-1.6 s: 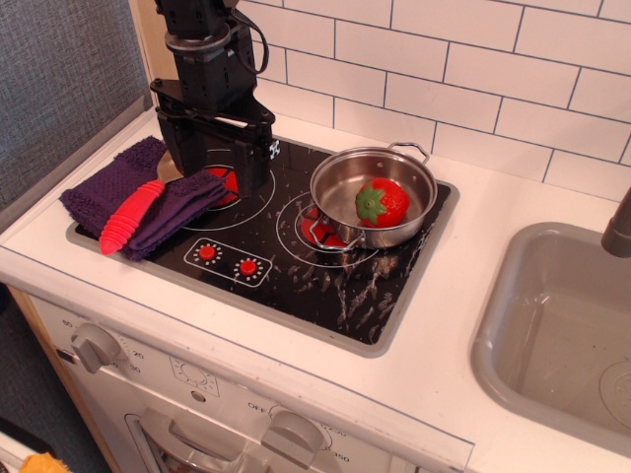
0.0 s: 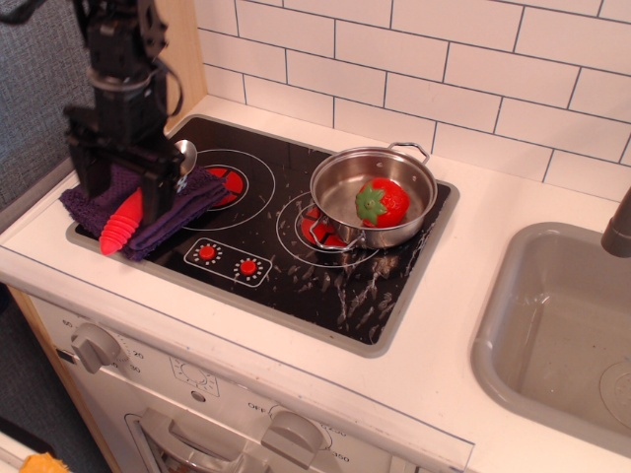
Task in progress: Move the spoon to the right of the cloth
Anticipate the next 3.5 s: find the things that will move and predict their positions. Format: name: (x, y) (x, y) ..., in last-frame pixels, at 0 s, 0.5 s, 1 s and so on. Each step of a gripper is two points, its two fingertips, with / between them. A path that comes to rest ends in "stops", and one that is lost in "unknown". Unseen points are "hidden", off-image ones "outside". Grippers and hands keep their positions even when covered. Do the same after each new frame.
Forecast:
spoon with red handle: (144, 201) (139, 199) (130, 195) (171, 200) (237, 206) (237, 231) stops
black robot gripper: (95, 196)/(155, 219) (90, 208)/(140, 226) (94, 214)/(124, 224) (133, 218)/(164, 230) (196, 224)/(228, 236) (200, 248)/(232, 261) (182, 258)/(243, 279) (168, 236)/(235, 257)

